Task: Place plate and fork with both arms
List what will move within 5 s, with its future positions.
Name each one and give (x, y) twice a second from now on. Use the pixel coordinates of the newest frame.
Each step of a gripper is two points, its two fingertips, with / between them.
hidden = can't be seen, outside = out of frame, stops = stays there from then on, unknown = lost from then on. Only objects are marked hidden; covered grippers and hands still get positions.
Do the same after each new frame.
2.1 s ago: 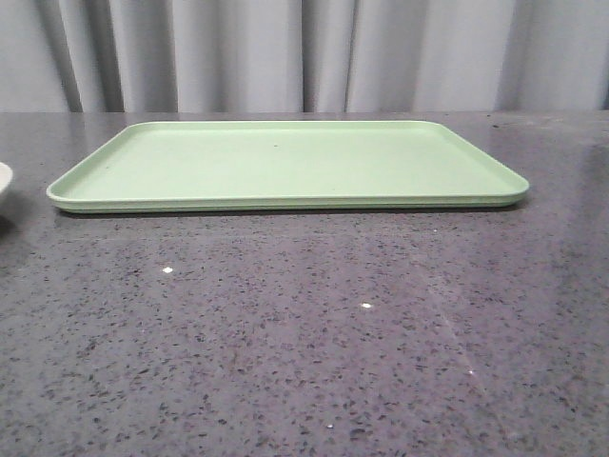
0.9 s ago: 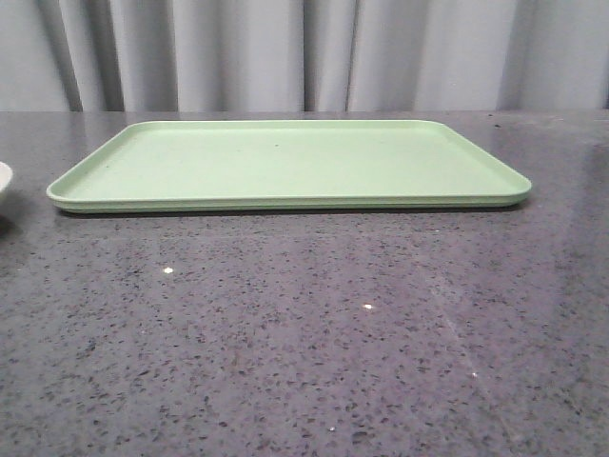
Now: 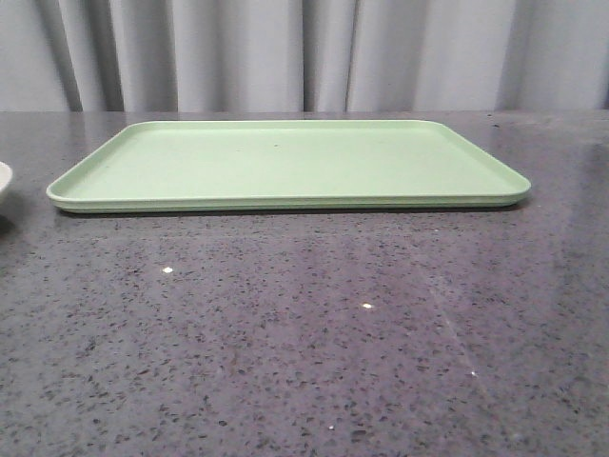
pale pink plate: (4, 179) (4, 179) (4, 179) (4, 179) (4, 179) (4, 179) (4, 179) (5, 179) (9, 168) (24, 113) (38, 57)

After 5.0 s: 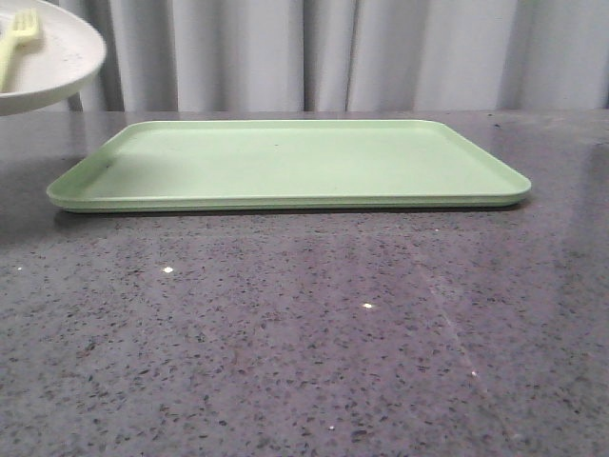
pale pink plate: (38, 57) (179, 79) (223, 105) (243, 132) (259, 154) stops
yellow fork: (13, 46) (216, 74) (269, 101) (283, 127) (295, 149) (295, 149) (295, 149) (295, 149) (295, 149) (295, 149) (301, 147)
light blue spoon: hidden (214, 81) (228, 102) (245, 128) (259, 149) stops
robot's left gripper: outside (54, 54)/(57, 53) (141, 120)/(144, 118) (143, 138)/(147, 135) (130, 135)/(158, 120) outside outside outside outside stops
robot's right gripper: outside outside outside outside outside outside outside outside (286, 76)/(343, 76) (279, 142)/(332, 138) (282, 151)/(323, 147)

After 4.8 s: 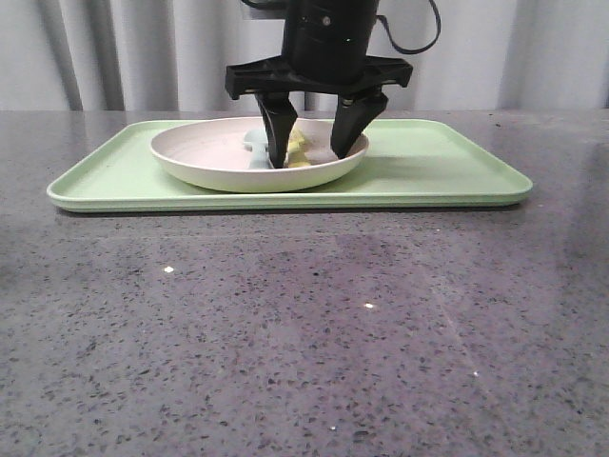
yellow fork: (295, 149) (309, 144) (359, 117) (409, 90) (429, 87) (415, 144) (409, 167) stops
robot's right gripper: (277, 152)/(329, 147) (296, 151)/(309, 150) (299, 127)/(308, 127) (384, 84)/(393, 84) (418, 89)/(426, 89) (406, 118)/(430, 116) (394, 118)/(442, 115) (424, 68)/(478, 68) (493, 21)/(554, 28) (602, 7)/outside outside

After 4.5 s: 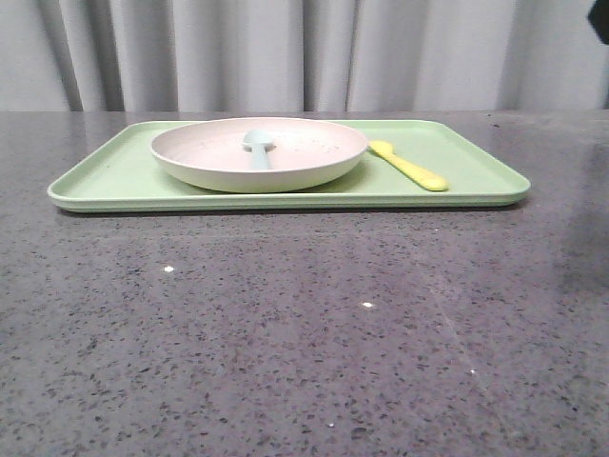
robot's right gripper: (602, 7)/outside outside outside outside outside outside outside outside outside outside outside

